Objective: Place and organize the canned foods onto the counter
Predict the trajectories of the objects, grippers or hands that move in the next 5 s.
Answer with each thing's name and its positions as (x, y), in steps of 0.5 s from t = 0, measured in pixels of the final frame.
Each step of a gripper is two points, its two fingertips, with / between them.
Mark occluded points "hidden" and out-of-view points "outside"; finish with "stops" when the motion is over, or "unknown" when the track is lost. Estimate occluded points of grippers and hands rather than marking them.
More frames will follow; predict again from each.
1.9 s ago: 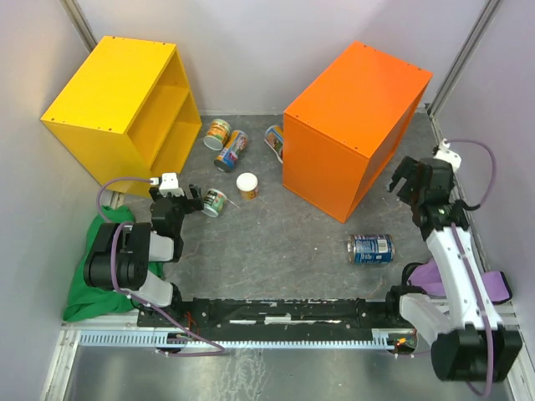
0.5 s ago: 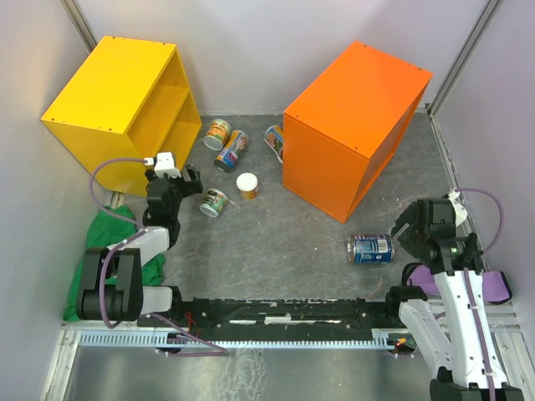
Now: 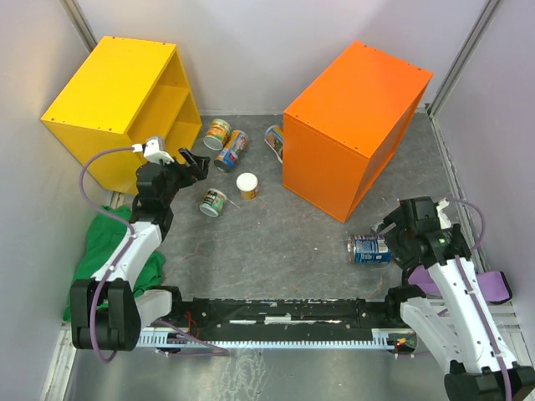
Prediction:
blue soup can with pull-tab lid: (370, 249) (370, 249) (370, 249) (364, 254) (358, 259) (352, 265) (333, 264) (313, 264) (298, 260) (294, 257) (290, 252)
robot's left gripper: (187, 164)/(208, 158) (223, 176)/(241, 173) (230, 180)/(247, 181) (233, 184)/(249, 186) (234, 184)/(250, 187) (232, 184)/(249, 187) (229, 186)/(246, 189) (228, 189)/(245, 190) (233, 191)/(247, 188) stops
robot's right gripper: (372, 233)/(390, 256) (350, 233)/(369, 257) (357, 232)/(372, 258) (357, 234)/(370, 259) (349, 230)/(360, 255) (334, 258)/(356, 276) (296, 282)/(326, 280) (285, 275)/(314, 266) (285, 265)/(313, 254) (282, 264)/(309, 253) (278, 257)/(304, 246)

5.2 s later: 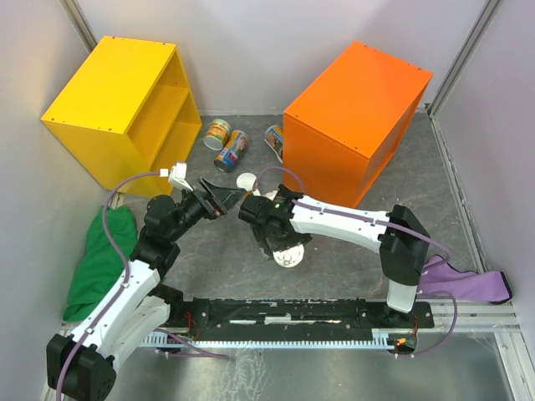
orange shelf cabinet: (355, 129) (355, 129) (355, 129) (355, 129) (355, 129) (355, 129) (357, 130) (366, 134) (377, 140) (382, 142) (396, 147)
robot's left gripper: (232, 194)/(244, 190) (223, 196)/(236, 186) (211, 203)/(223, 186) (218, 198)/(229, 182) (223, 192)/(233, 178) (228, 194)/(238, 182) (231, 193)/(240, 182) (231, 192)/(240, 182) (232, 195)/(241, 185) stops
robot's right gripper: (276, 256)/(302, 244) (277, 249)/(304, 238) (276, 238)/(304, 226) (258, 180)/(286, 172) (249, 151)/(267, 143) (254, 134)/(270, 124) (273, 128)/(287, 119) (291, 138)/(306, 130) (329, 144)/(344, 137) (346, 149)/(361, 142) (364, 151)/(381, 143)

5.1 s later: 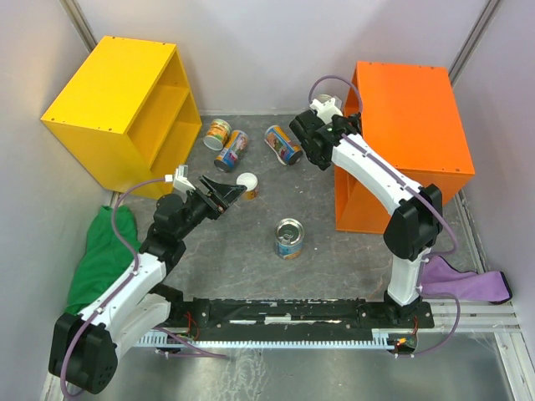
robot's left gripper: (236, 197)/(245, 187) (237, 198)/(246, 188) (238, 190)/(249, 180) (266, 153)/(285, 147) (303, 128)/(325, 128) (308, 119)/(330, 118) (311, 113)/(333, 114) (309, 112)/(331, 114) (301, 111)/(322, 111) (282, 111)/(300, 106) (289, 103)/(306, 99)
robot's right gripper: (361, 151)/(379, 143) (346, 156)/(370, 145) (315, 146)/(344, 135) (297, 132)/(331, 126) (340, 149)/(378, 147) (341, 161)/(378, 159) (345, 157)/(383, 155) (343, 153)/(380, 151) (333, 150)/(369, 146) (333, 145)/(369, 140) (332, 142)/(368, 136)

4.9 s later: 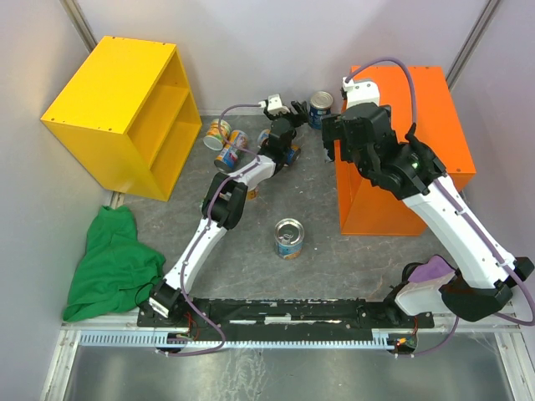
orange shelf cabinet: (402, 151) (402, 151) (402, 151) (402, 151) (402, 151) (402, 151) (402, 151) (402, 151) (402, 151) (407, 151) (419, 151)
robot's left gripper: (287, 106)/(305, 101) (294, 94)/(312, 90) (299, 96)/(317, 95) (303, 102)/(320, 102) (301, 115)/(315, 115) (299, 122)/(314, 122) (329, 104)/(341, 105) (331, 155)/(341, 154) (345, 168)/(353, 165) (357, 162)/(359, 160) (368, 160)/(370, 159)
robot's right gripper: (332, 142)/(368, 136) (332, 139)/(368, 133) (332, 138)/(368, 131) (333, 137)/(369, 131) (332, 138)/(368, 132) (344, 138)/(382, 134) (382, 140)/(423, 142) (381, 148)/(420, 153) (381, 148)/(419, 154) (380, 147)/(418, 153) (379, 145)/(418, 149)

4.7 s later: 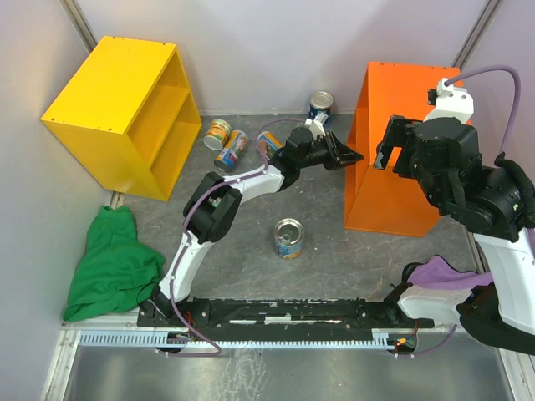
orange shelf cabinet: (412, 150) (425, 152) (435, 154) (445, 158) (450, 160) stops
robot's left gripper: (361, 160)/(363, 159) (374, 162)/(376, 160) (383, 167)/(385, 165) (394, 174)/(396, 172) (387, 196)/(402, 184) (330, 186)/(347, 175) (284, 189)/(305, 183) (259, 183)/(281, 181) (258, 179)/(278, 179) (254, 174)/(272, 175) (254, 173)/(272, 176)
robot's right gripper: (380, 146)/(418, 151) (377, 143)/(415, 147) (365, 138)/(403, 141) (360, 140)/(397, 143) (358, 144)/(395, 146) (333, 135)/(368, 136) (293, 126)/(324, 124) (305, 117)/(330, 118) (306, 113)/(329, 114) (307, 112)/(330, 113) (311, 109)/(334, 110)

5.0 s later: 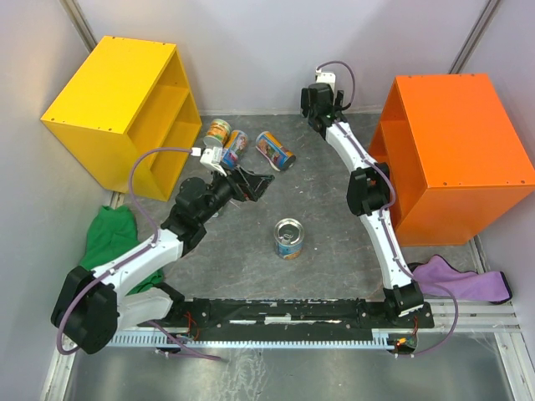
dark blue can with plain silver lid: hidden (320, 110) (320, 112) (315, 142) (309, 180) (290, 200) (261, 209) (239, 234) stops
robot's left gripper: (254, 172)/(273, 176) (255, 172)/(274, 177) (252, 170)/(271, 175) (241, 173)/(260, 179) (225, 186)/(244, 188) (215, 192)/(235, 188) (187, 190)/(206, 175) (175, 192)/(193, 175) (176, 193)/(194, 176) (194, 180)/(212, 164) (258, 147)/(273, 134)
robot's right gripper: (311, 108)/(334, 109) (311, 107)/(333, 108) (309, 109)/(331, 109) (301, 133)/(323, 130) (301, 177)/(325, 172) (280, 197)/(304, 190) (250, 206)/(273, 196) (227, 236)/(251, 223) (228, 243)/(252, 229) (228, 233)/(255, 217) (280, 196)/(314, 189)

